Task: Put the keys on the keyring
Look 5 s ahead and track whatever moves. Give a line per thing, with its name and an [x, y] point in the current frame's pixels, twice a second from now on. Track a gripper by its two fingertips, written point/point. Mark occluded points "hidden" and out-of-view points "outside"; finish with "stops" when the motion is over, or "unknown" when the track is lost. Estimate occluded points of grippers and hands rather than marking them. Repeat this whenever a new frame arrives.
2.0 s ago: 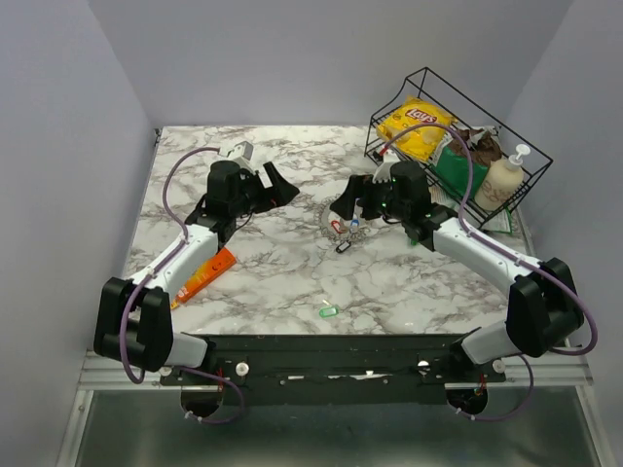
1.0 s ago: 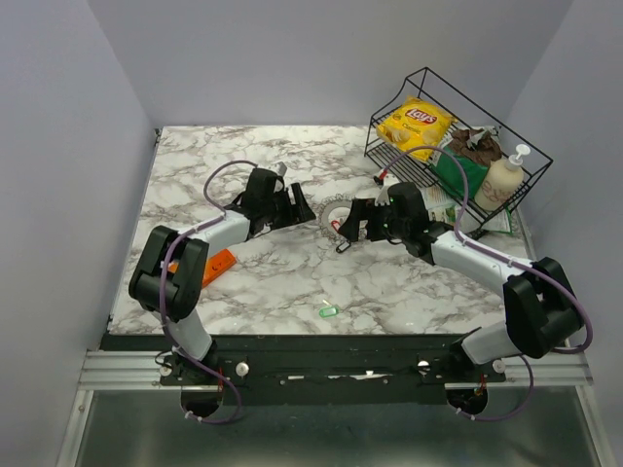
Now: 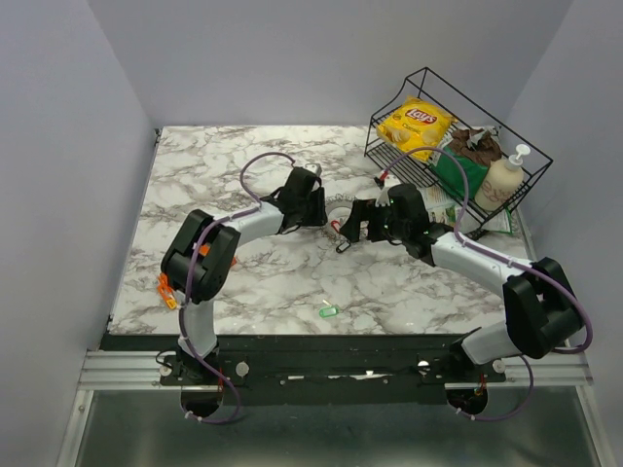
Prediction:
large metal keyring with small rings and tagged keys: [342, 219] [342, 219] [337, 224] [330, 228] [328, 229] [328, 229] [328, 229] [328, 229] [329, 229] [332, 232] [334, 235]
robot's left gripper: [316, 219]/[326, 219] [321, 225]/[321, 225] [315, 234]/[315, 234] [305, 240]/[307, 241] [295, 224]/[312, 227] [303, 225]/[314, 226] [328, 252]/[328, 252] [332, 256]/[332, 256] [323, 249]/[323, 249] [307, 238]/[307, 238] [298, 240]/[298, 240]
robot's right gripper: [341, 230]/[366, 227] [345, 228]/[372, 226] [347, 228]/[373, 226] [344, 231]/[370, 229] [336, 227]/[360, 226] [332, 216]/[339, 216] [332, 225]/[332, 225] [334, 229]/[334, 229] [331, 236]/[331, 236] [330, 241]/[330, 241] [326, 244]/[326, 244]

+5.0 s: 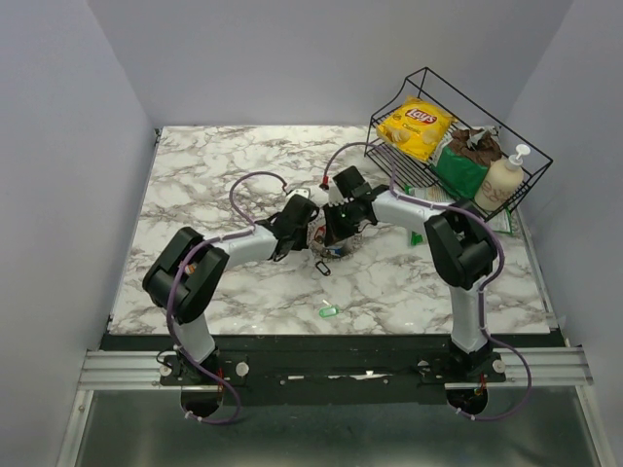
robot's left gripper: [298, 240]/[298, 240] [281, 230]/[302, 232] [287, 228]/[313, 234] [290, 229]/[315, 235] [288, 230]/[312, 236] [287, 233]/[311, 238] [290, 233]/[314, 239] [284, 230]/[308, 235] [277, 227]/[302, 232] [284, 231]/[307, 236] [318, 227]/[338, 238]
robot's right gripper: [326, 244]/[326, 244] [334, 227]/[337, 225] [335, 249]/[346, 241] [333, 264]/[342, 254] [337, 263]/[344, 256] [342, 264]/[348, 257] [341, 261]/[347, 254] [340, 254]/[343, 251] [336, 248]/[339, 246] [344, 247]/[349, 243] [366, 247]/[371, 246]

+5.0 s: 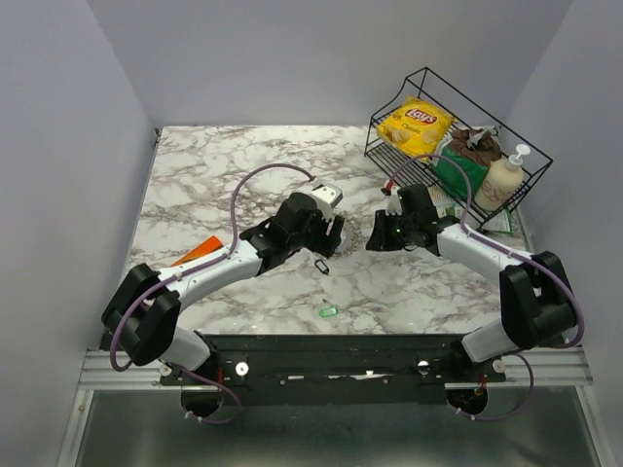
robot's left gripper: [319, 227]/[339, 239] [289, 222]/[310, 227] [284, 219]/[304, 221] [286, 220]/[305, 221] [281, 221]/[301, 222] [272, 217]/[293, 217] [266, 216]/[287, 215] stops
robot's right gripper: [366, 247]/[371, 246] [344, 254]/[357, 248] [343, 261]/[358, 247] [340, 262]/[350, 250] [339, 258]/[345, 251] [338, 254]/[342, 248] [338, 257]/[344, 250] [339, 256]/[344, 249] [343, 248]/[343, 248] [335, 249]/[335, 249] [327, 248]/[327, 248]

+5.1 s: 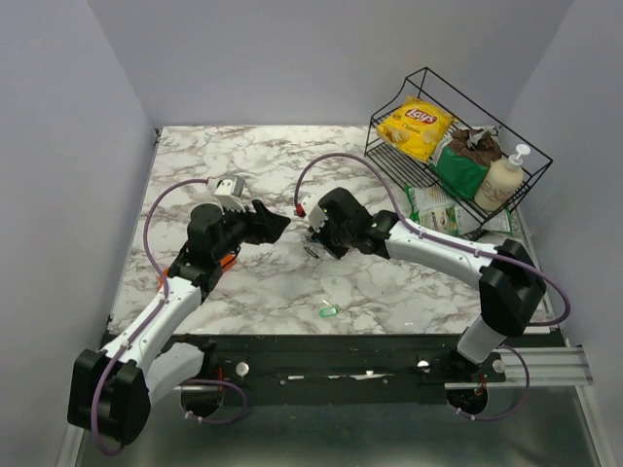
large metal keyring with small rings and tagged keys: [326, 241] [314, 250] [317, 257] [315, 257] [314, 258] [313, 257] [313, 255] [314, 258] [316, 261] [318, 262] [314, 255]
robot's left gripper: [269, 215]/[288, 217] [271, 211]/[290, 219] [275, 208]/[292, 218] [279, 217]/[294, 226] [294, 225]/[302, 234] [306, 235]/[310, 245] [312, 240]/[313, 244] stops
robot's right gripper: [325, 246]/[325, 246] [319, 242]/[319, 242] [314, 239]/[314, 239] [314, 235]/[314, 235] [313, 233]/[313, 233] [313, 236]/[313, 236] [312, 237]/[312, 237] [313, 237]/[313, 237] [312, 237]/[315, 227] [315, 226]/[328, 197] [324, 231]/[333, 208]

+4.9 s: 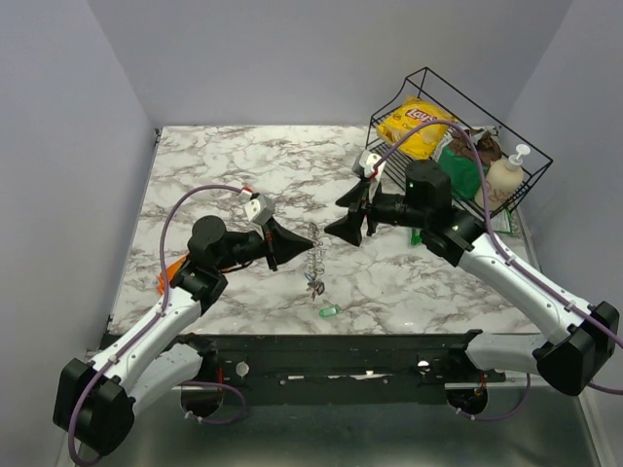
large metal keyring with small rings and tagged keys: [315, 257] [310, 250] [310, 256] [309, 251] [309, 250] [309, 252] [309, 251] [309, 246] [311, 249] [301, 250] [284, 246]
robot's left gripper: [313, 243]/[313, 243] [309, 236]/[309, 236] [309, 239]/[309, 239] [309, 238]/[309, 238] [306, 234]/[306, 234] [304, 232]/[304, 232] [308, 237]/[308, 237] [307, 235]/[307, 235] [305, 234]/[305, 234] [299, 232]/[299, 232] [284, 227]/[284, 227]
robot's right gripper: [324, 228]/[334, 204] [321, 244]/[324, 222] [316, 243]/[317, 229] [314, 236]/[314, 235] [315, 235]/[315, 235] [317, 235]/[317, 235] [314, 235]/[314, 234] [315, 233]/[322, 213] [319, 238]/[331, 210] [322, 246]/[335, 219] [327, 263]/[340, 241]

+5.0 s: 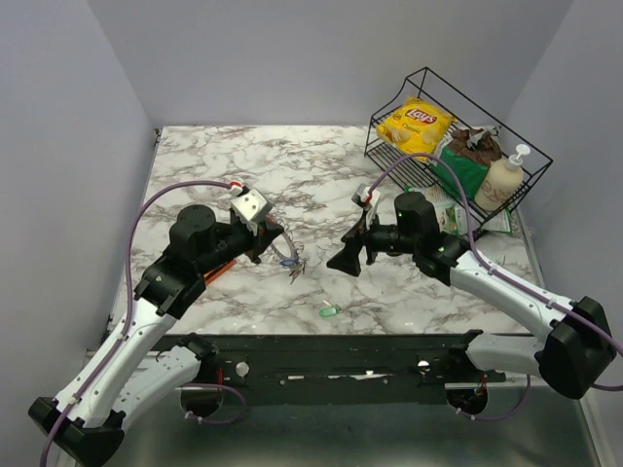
large metal keyring with small rings and tagged keys: [284, 246] [282, 247] [279, 249] [276, 249] [276, 249] [276, 248] [275, 247] [275, 247] [277, 250] [282, 256] [284, 259]
key with green tag: [329, 310] [329, 310] [329, 310] [329, 310] [329, 310] [329, 310] [330, 306] [328, 300] hidden [335, 291] [335, 293]
robot's left gripper: [284, 227]/[284, 227] [280, 230]/[280, 230] [277, 232]/[277, 232] [273, 230]/[273, 230] [272, 229]/[272, 229] [271, 228]/[271, 228] [270, 228]/[270, 228] [269, 228]/[269, 228] [272, 230]/[272, 230] [278, 241]/[278, 241] [282, 245]/[282, 245]
robot's right gripper: [327, 263]/[340, 241] [332, 283]/[348, 269] [330, 305]/[348, 290] [331, 316]/[344, 303] [335, 313]/[344, 304] [335, 314]/[341, 307] [338, 311]/[338, 310] [336, 305]/[336, 305] [333, 291]/[333, 291] stops

